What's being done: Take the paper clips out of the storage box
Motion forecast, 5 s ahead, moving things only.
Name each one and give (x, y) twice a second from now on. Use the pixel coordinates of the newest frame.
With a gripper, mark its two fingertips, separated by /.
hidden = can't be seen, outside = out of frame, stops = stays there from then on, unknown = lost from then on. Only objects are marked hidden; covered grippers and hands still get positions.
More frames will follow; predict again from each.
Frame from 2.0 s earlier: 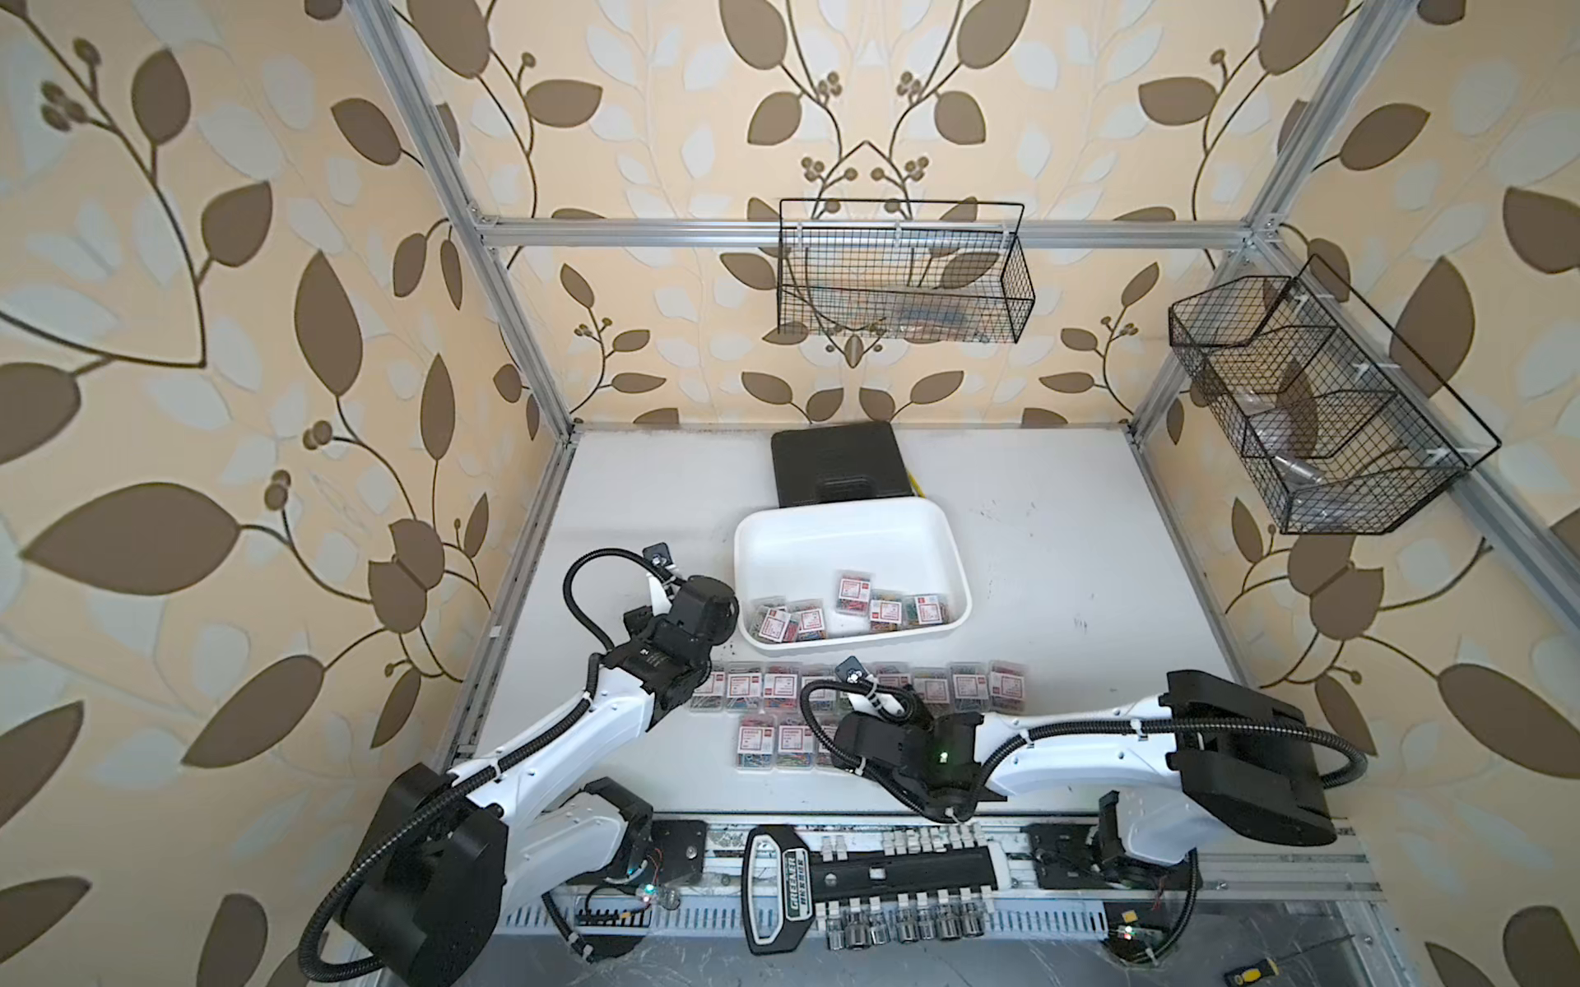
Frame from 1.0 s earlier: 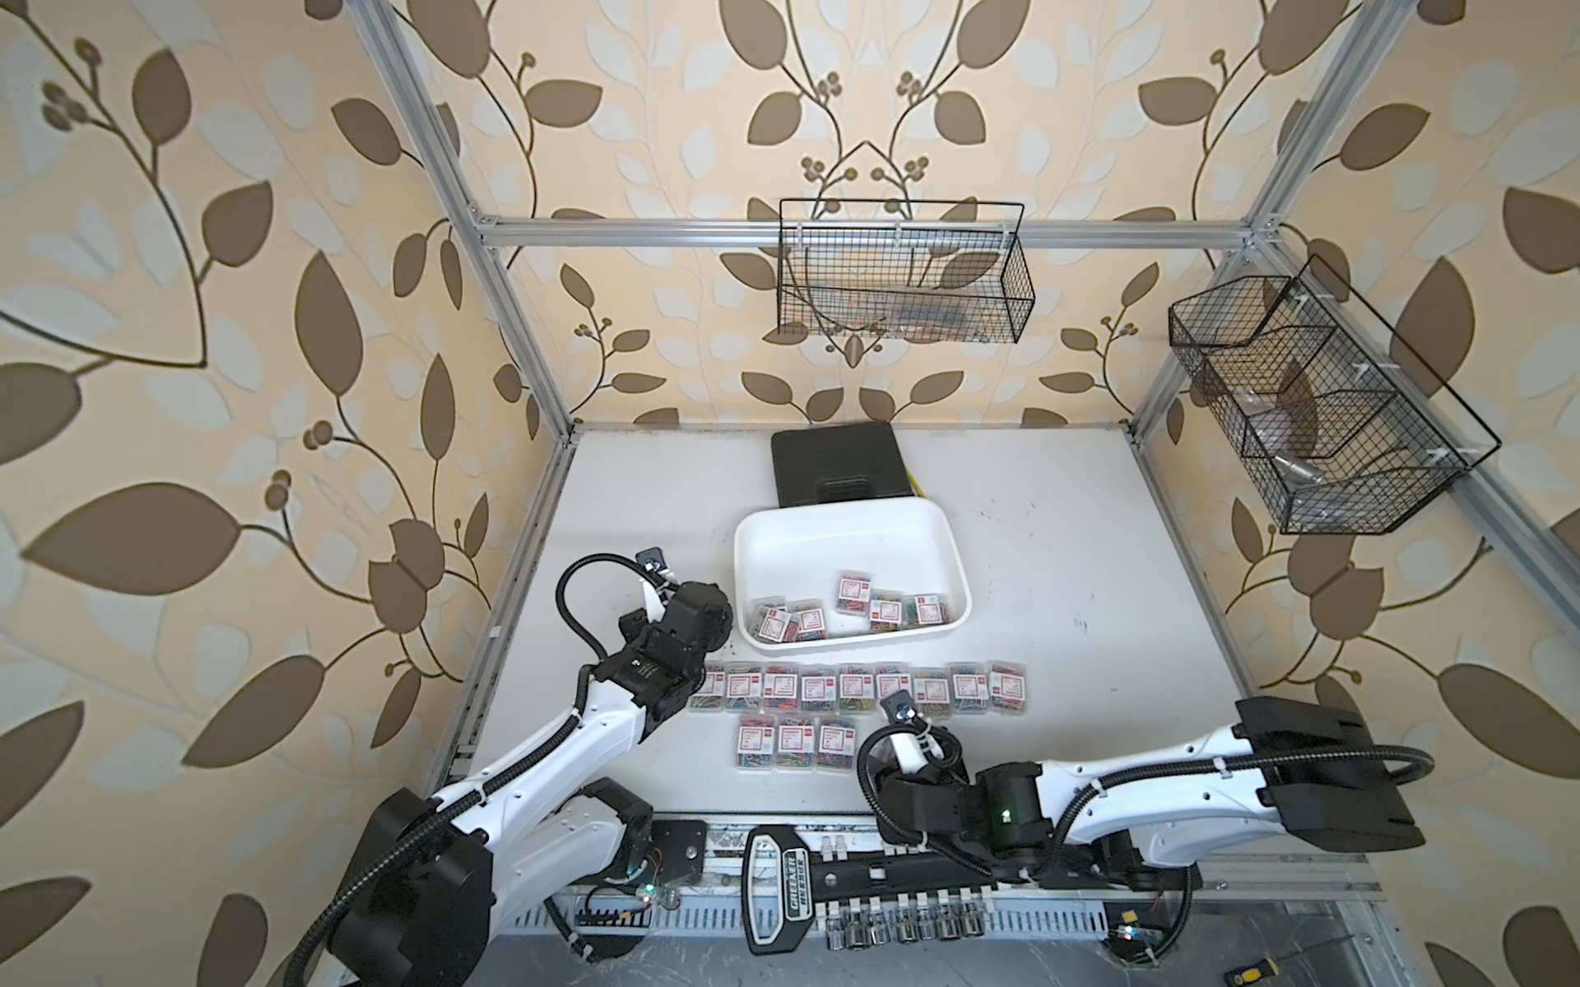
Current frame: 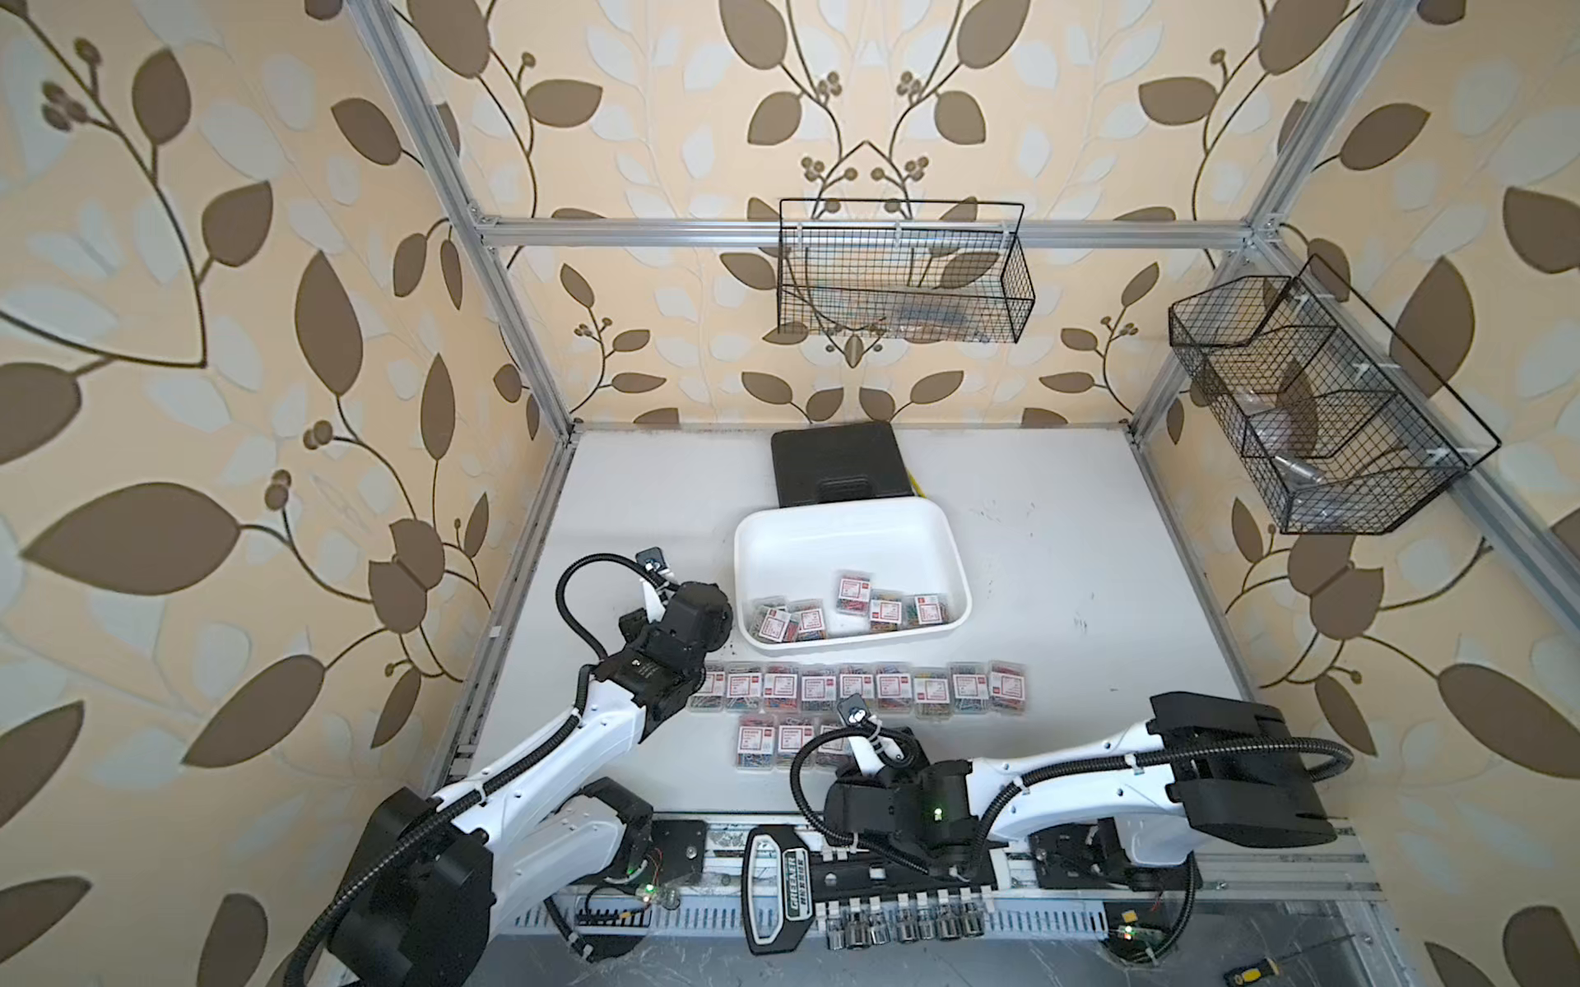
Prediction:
small clear paper clip box: hidden hidden hidden (899, 770) (897, 766) (889, 745) (878, 745) stops
robot's right gripper: (848, 759)/(885, 735) (874, 755)/(902, 738) (867, 745)/(899, 726) (899, 785)/(939, 758) (887, 805)/(922, 774) (886, 774)/(913, 752) (870, 776)/(896, 750) (866, 765)/(897, 736) (886, 618)/(930, 610) (833, 581)/(879, 575) (832, 594)/(872, 588)

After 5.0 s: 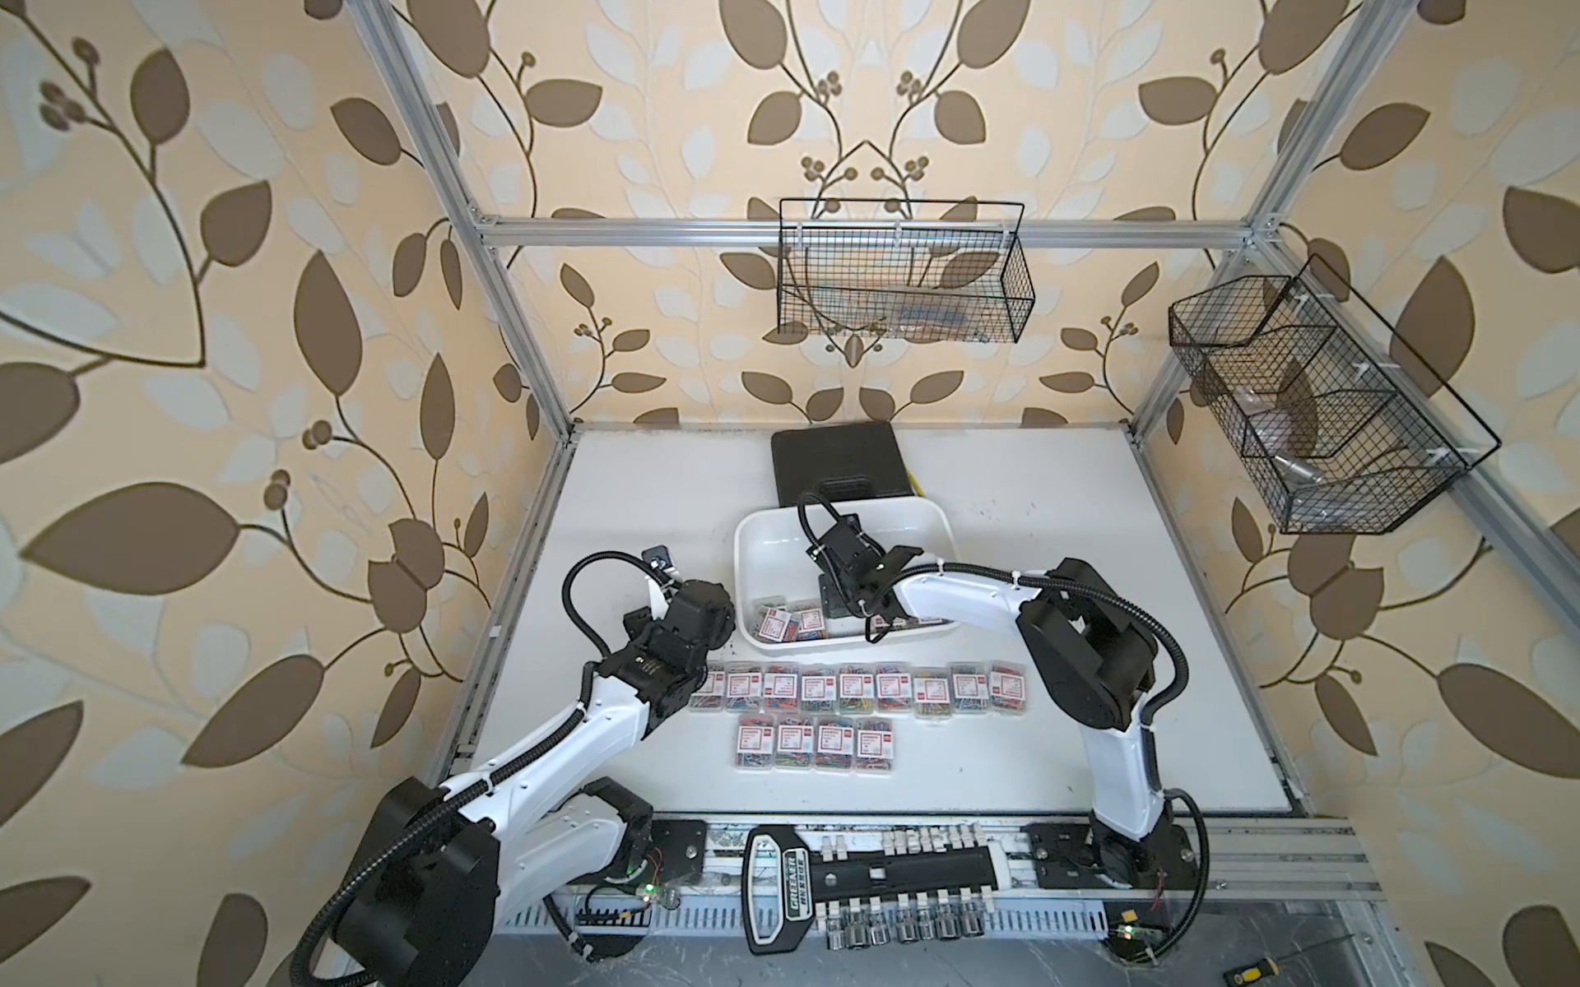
robot's right gripper: (832, 594)/(872, 588) (842, 584)/(871, 581) (901, 596)/(933, 595) (933, 687)/(966, 683) (939, 732)/(970, 729) (908, 734)/(938, 732) (900, 744)/(940, 740) (909, 749)/(944, 748) (902, 748)/(931, 748) (919, 663)/(953, 668) (850, 605)/(885, 603)

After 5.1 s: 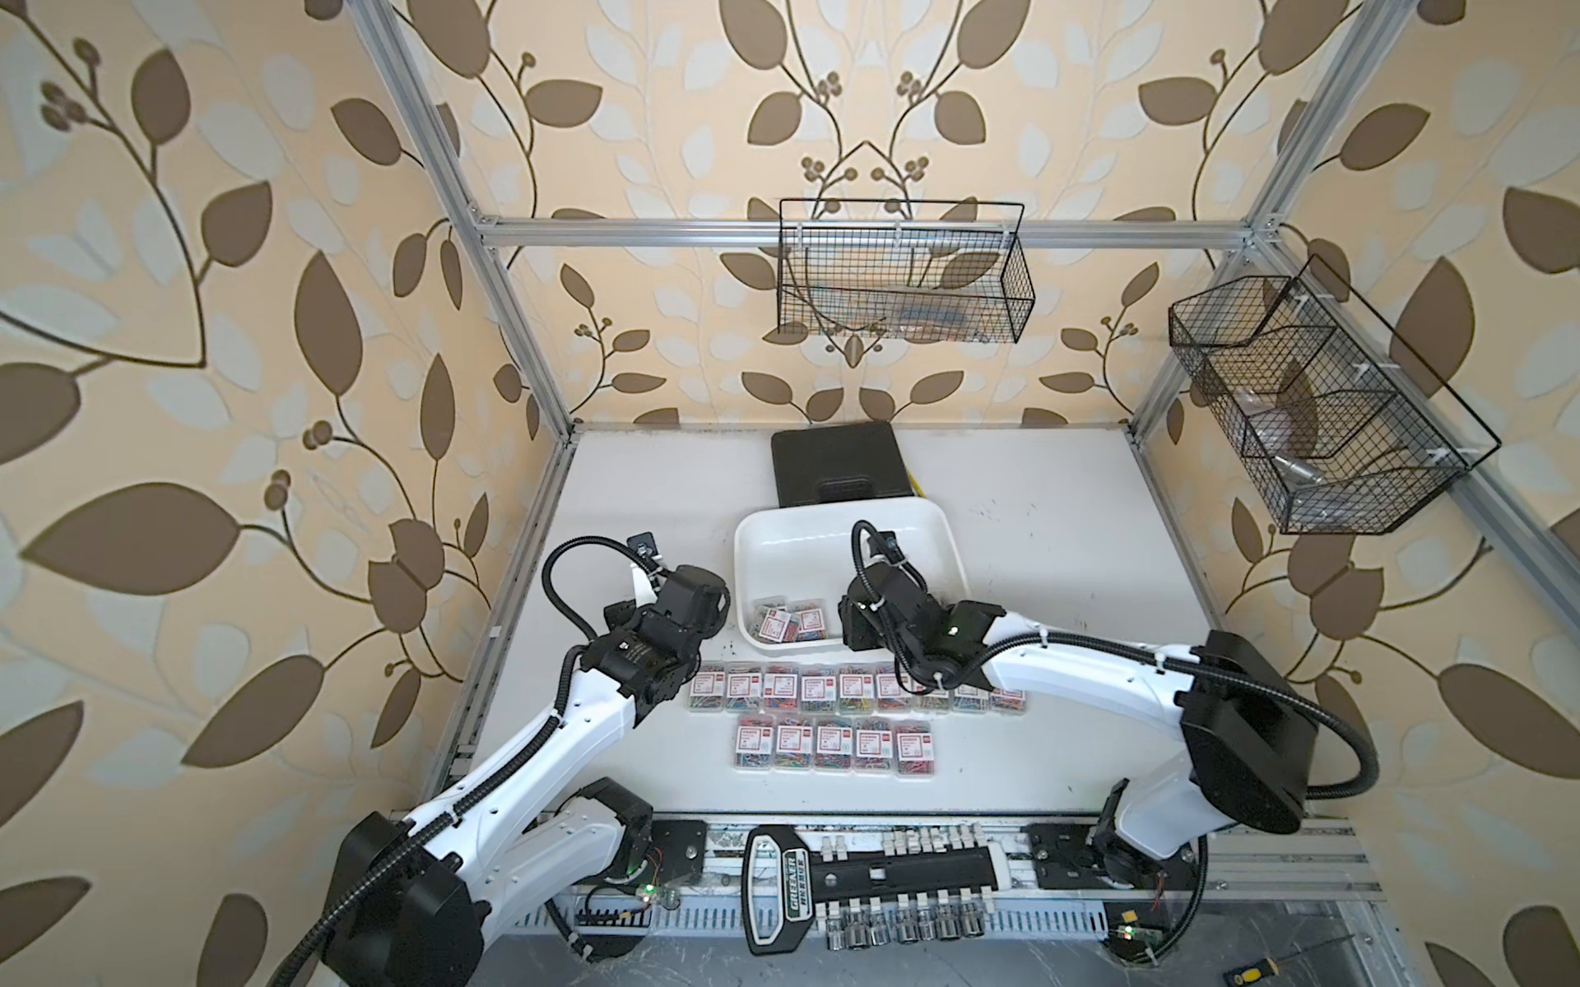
robot's right gripper: (840, 607)/(876, 604) (822, 613)/(859, 608) (787, 587)/(829, 582) (752, 585)/(799, 581) (752, 595)/(799, 590) (754, 610)/(803, 601) (766, 602)/(800, 597) (769, 593)/(798, 590) (764, 598)/(808, 586) (775, 603)/(814, 585) (834, 578)/(869, 570)

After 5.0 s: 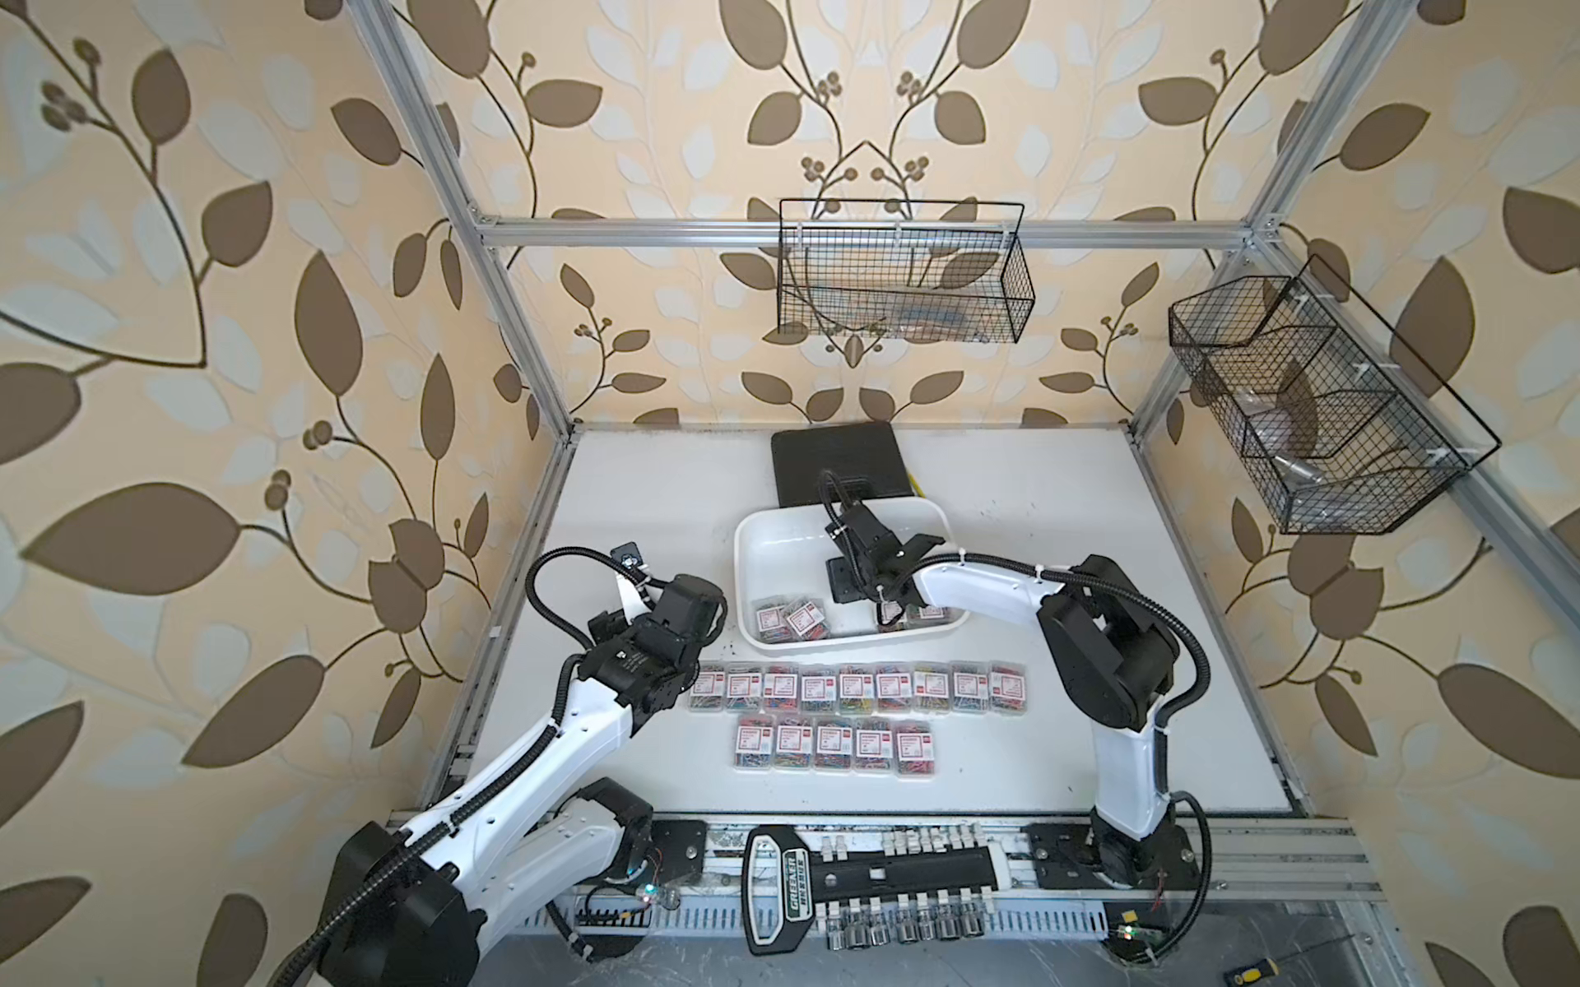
small clear paper clip box: (805, 619) hidden hidden hidden hidden hidden hidden hidden hidden hidden (958, 743)
robot's right gripper: (834, 578)/(869, 570) (777, 606)/(822, 583) (790, 619)/(817, 604) (823, 581)/(852, 571) (919, 642)/(950, 637) (965, 692)/(997, 693) (951, 685)/(982, 688) (947, 728)/(978, 725) (955, 714)/(997, 716) (996, 698)/(1047, 723) (973, 677)/(1023, 696)

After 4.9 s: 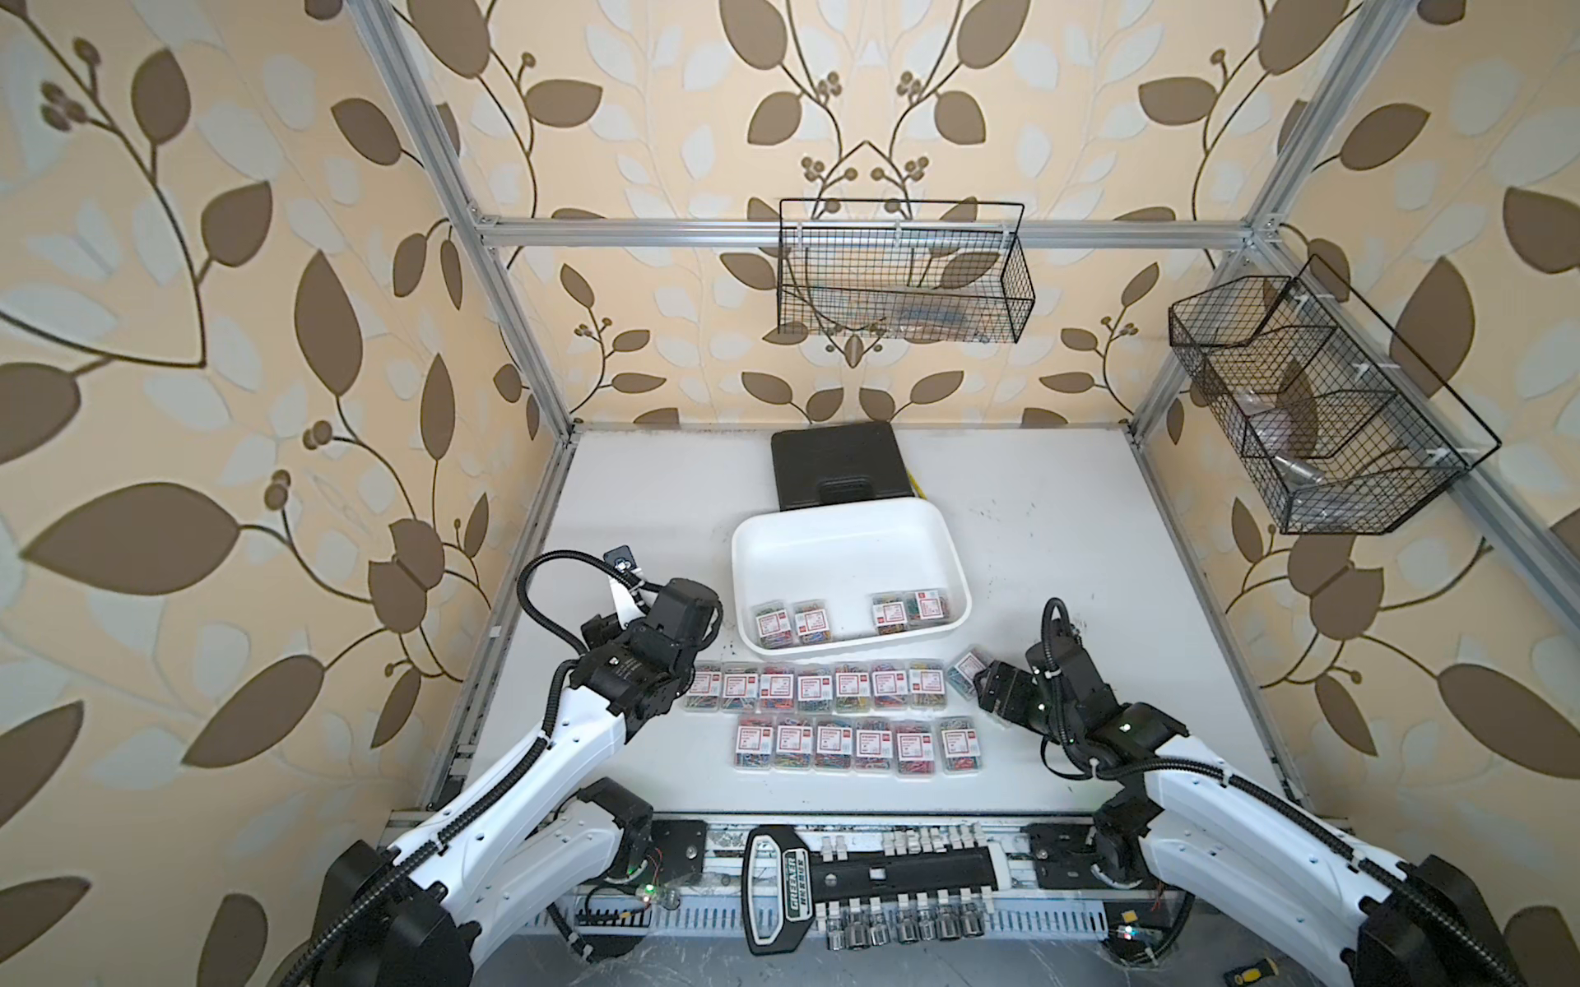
robot's left gripper: (604, 617)/(669, 589) (604, 617)/(669, 589) (604, 618)/(669, 589) (718, 575)/(768, 563) (763, 601)/(809, 596) (765, 611)/(808, 607) (784, 582)/(830, 577) (782, 616)/(821, 608) (795, 626)/(831, 618) (805, 621)/(835, 615) (759, 620)/(793, 615)
robot's right gripper: (976, 680)/(1026, 701) (967, 666)/(1014, 679) (967, 639)/(1020, 651) (969, 593)/(1020, 598) (962, 586)/(1011, 590) (954, 588)/(1004, 593) (974, 509)/(1022, 525) (1000, 542)/(1053, 550) (998, 557)/(1050, 562) (994, 558)/(1046, 562) (976, 553)/(1025, 558)

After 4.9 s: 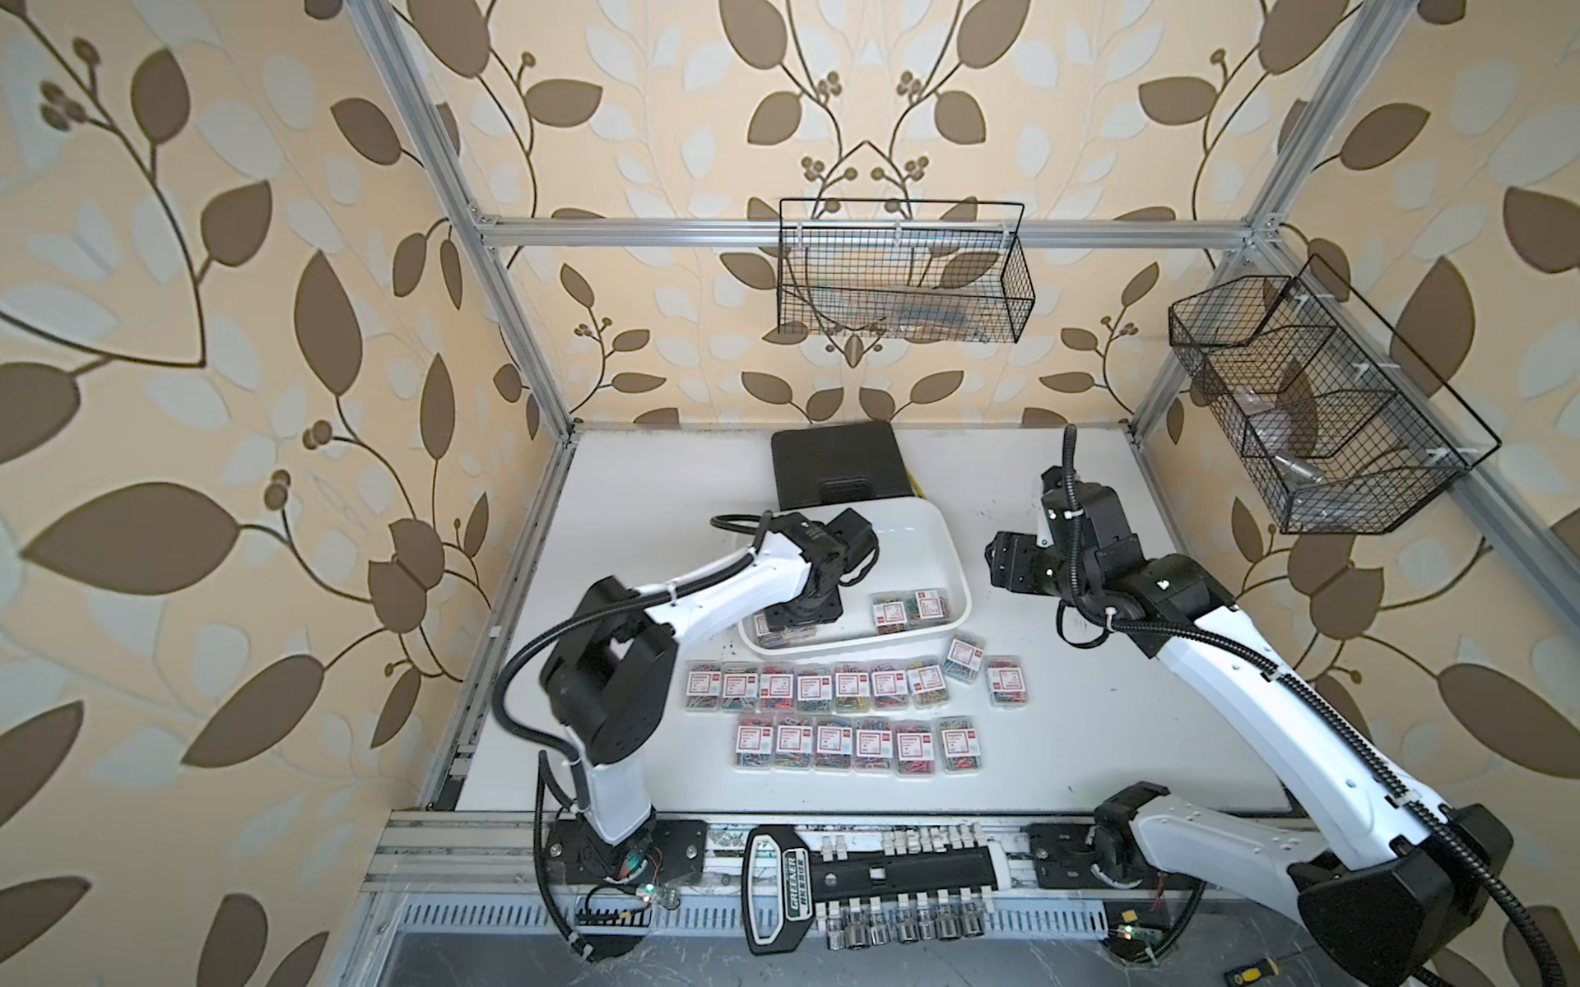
robot's left gripper: (781, 618)/(812, 613) (662, 710)/(700, 702) (663, 757)/(698, 743) (689, 746)/(723, 734) (690, 743)/(737, 730) (694, 737)/(732, 720) (704, 738)/(738, 721) (716, 738)/(763, 719) (705, 724)/(766, 699) (702, 681)/(765, 654) (698, 683)/(761, 654)
robot's right gripper: (986, 552)/(1036, 557) (930, 563)/(977, 565) (909, 577)/(956, 577) (913, 579)/(960, 580) (918, 578)/(965, 579) (921, 576)/(969, 577) (917, 590)/(959, 592) (881, 602)/(921, 602) (871, 612)/(904, 610) (859, 607)/(890, 604) (851, 608)/(882, 603)

